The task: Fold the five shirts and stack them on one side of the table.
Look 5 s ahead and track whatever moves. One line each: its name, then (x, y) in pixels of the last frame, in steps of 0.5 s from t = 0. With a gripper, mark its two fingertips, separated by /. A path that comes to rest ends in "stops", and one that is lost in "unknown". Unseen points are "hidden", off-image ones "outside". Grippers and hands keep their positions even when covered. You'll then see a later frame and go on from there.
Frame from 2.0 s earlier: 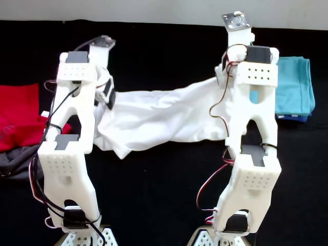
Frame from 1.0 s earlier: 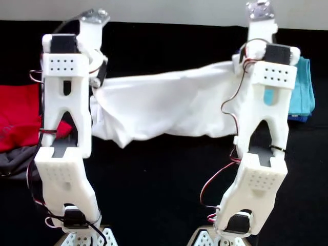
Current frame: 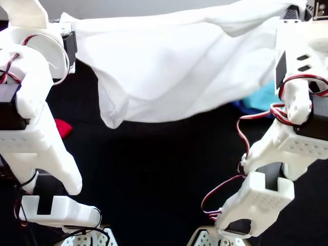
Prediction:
white printed T-shirt: (177, 60) (184, 71) (184, 82) (167, 126) (171, 135) (175, 135) (176, 138) (176, 138) (176, 138) (173, 138) (160, 136)
left gripper: (64, 21)/(67, 22) (69, 36)/(73, 37) (62, 52)/(66, 53) (33, 67)/(39, 69) (69, 87)/(73, 88) (96, 97)/(103, 98) (103, 100)/(116, 99) (108, 100)/(124, 99) (115, 107)/(130, 107) (127, 137)/(132, 138) (90, 129)/(97, 129)
right gripper: (294, 6)/(302, 7) (297, 16)/(306, 16) (295, 33)/(305, 32) (283, 67)/(296, 64) (254, 77)/(262, 76) (238, 80)/(242, 80) (235, 83)/(239, 82) stops

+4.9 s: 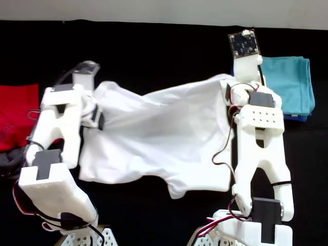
white printed T-shirt: (160, 137) (159, 135) (159, 135) (159, 135) (159, 135) (158, 134) (163, 120) (177, 86) (173, 108) (166, 137) (165, 140)
left gripper: (96, 130)/(100, 130) (69, 125)/(81, 124) (82, 110)/(94, 109) (107, 95)/(119, 95) (106, 96)/(118, 95) (107, 96)/(114, 97) (96, 81)/(100, 82) (73, 54)/(77, 55) (72, 98)/(76, 99) (74, 147)/(78, 148) (70, 139)/(74, 139)
right gripper: (233, 84)/(237, 83) (236, 78)/(240, 77) (236, 78)/(240, 77) (236, 79)/(240, 78) (236, 79)/(240, 78) (236, 79)/(240, 78) (251, 61)/(256, 60) (287, 18)/(295, 18) (271, 60)/(277, 60) (246, 115)/(251, 115) (241, 140)/(245, 140)

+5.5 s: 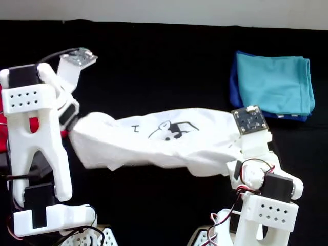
white printed T-shirt: (163, 142) (168, 147) (172, 149) (173, 152) (173, 152) (173, 153) (173, 152) stops
left gripper: (66, 130)/(70, 131) (92, 126)/(106, 129) (126, 129)/(137, 130) (97, 140)/(102, 141) (108, 146)/(113, 147) (130, 150)/(135, 151) (127, 153)/(132, 154) (108, 156)/(114, 157) (99, 161)/(104, 163) (95, 164)/(105, 169) (93, 165)/(108, 175)
right gripper: (235, 164)/(239, 165) (236, 166)/(240, 167) (238, 169)/(241, 171) (246, 176)/(249, 177) (244, 179)/(248, 180) (240, 181)/(244, 182) stops

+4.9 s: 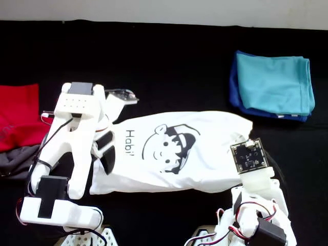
white printed T-shirt: (171, 153) (171, 153) (171, 153) (171, 154) (171, 154) (171, 154) (171, 154) (171, 153) (170, 136) (169, 118) (169, 108)
left gripper: (92, 166)/(108, 175) (94, 165)/(110, 176) (93, 163)/(98, 165) (91, 160)/(107, 170) (92, 160)/(107, 169) (98, 158)/(113, 168) (101, 158)/(115, 166) (108, 160)/(112, 161) (93, 124)/(97, 125) (78, 88)/(82, 89) (56, 65)/(61, 67)
right gripper: (239, 182)/(243, 182) (239, 182)/(243, 182) (239, 182)/(243, 182) (239, 182)/(243, 182) (239, 182)/(243, 182) (239, 182)/(243, 182) (239, 182)/(243, 182) (239, 182)/(243, 182) (251, 141)/(256, 141) (263, 99)/(269, 99) (282, 74)/(288, 73)

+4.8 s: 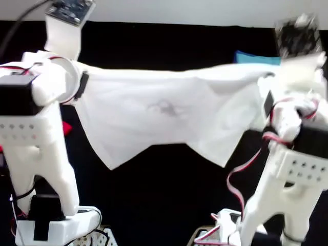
white printed T-shirt: (169, 108) (168, 109) (166, 114) (164, 129) (158, 105) (158, 113) (159, 123) (161, 130) (162, 135) (163, 138) (163, 139)
left gripper: (69, 67)/(73, 68) (37, 63)/(43, 65) (10, 64)/(17, 68) (15, 79)/(22, 81) (54, 60)/(58, 61) (74, 71)/(78, 72) (80, 96)/(85, 97) (78, 129)/(82, 130) (76, 148)/(83, 150) (76, 152)/(86, 156) (75, 132)/(88, 137)
right gripper: (270, 74)/(277, 74) (299, 72)/(305, 72) (321, 73)/(327, 72) (298, 73)/(308, 72) (238, 30)/(243, 29) (221, 57)/(225, 57) (214, 86)/(218, 86) (219, 125)/(222, 125) (222, 154)/(228, 153) (224, 163)/(234, 161) (227, 150)/(240, 147)

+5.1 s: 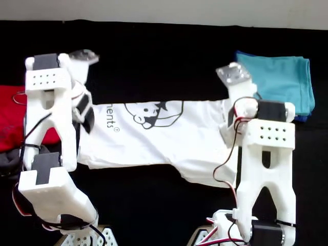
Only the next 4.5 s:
white printed T-shirt: (162, 139) (163, 135) (164, 130) (166, 126) (166, 126) (165, 126) (164, 126) (155, 125) stops
left gripper: (75, 128)/(89, 134) (88, 117)/(96, 120) (95, 110)/(100, 113) (96, 123)/(102, 127) (105, 158)/(111, 160) (99, 156)/(106, 158) (89, 144)/(98, 147) (76, 131)/(86, 134) (68, 122)/(79, 124) (75, 114)/(85, 116)
right gripper: (228, 147)/(241, 145) (214, 124)/(224, 122) (210, 102)/(219, 101) (218, 88)/(228, 87) (223, 82)/(235, 82) (218, 102)/(231, 100) (211, 127)/(224, 125) (208, 141)/(220, 139) (216, 133)/(228, 131) (214, 118)/(227, 116)

